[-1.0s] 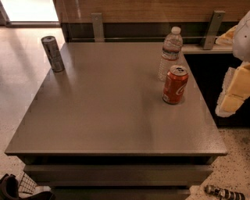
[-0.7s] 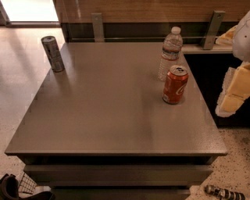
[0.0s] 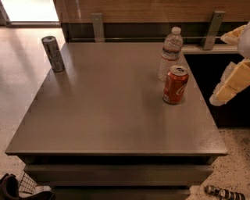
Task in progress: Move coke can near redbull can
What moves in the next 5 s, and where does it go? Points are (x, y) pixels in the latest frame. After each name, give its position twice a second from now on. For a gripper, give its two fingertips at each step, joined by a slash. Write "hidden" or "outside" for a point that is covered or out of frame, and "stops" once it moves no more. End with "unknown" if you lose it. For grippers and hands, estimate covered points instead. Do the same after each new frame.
red coke can: (175, 85) (175, 85) (175, 85) (175, 85) (175, 85) (175, 85) (175, 85) (173, 85) (171, 86) (168, 84) (162, 80)
gripper with yellow fingers: (214, 102)/(222, 38) (203, 96)/(220, 39) (193, 96)/(214, 45) (180, 100)/(204, 52) (167, 100)/(195, 56) (162, 101)/(192, 62) (157, 99)/(187, 68) (154, 94)/(181, 72) (156, 87)/(176, 73) (155, 85)/(173, 72) (148, 82)/(167, 68)

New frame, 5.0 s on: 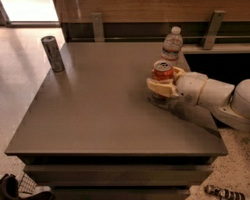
red coke can: (162, 80) (141, 67) (120, 63) (98, 58) (84, 57) (77, 58) (73, 59) (72, 62) (73, 64) (73, 64) (72, 65)
gripper with yellow fingers: (148, 82)/(167, 68) (127, 69)/(147, 55) (105, 64)/(124, 52) (84, 59)/(101, 49) (71, 57)/(87, 48) (64, 59)/(80, 48) (60, 60)/(76, 49) (59, 62)/(75, 51) (60, 64)/(76, 53) (60, 64)/(76, 54) (57, 65)/(75, 54)

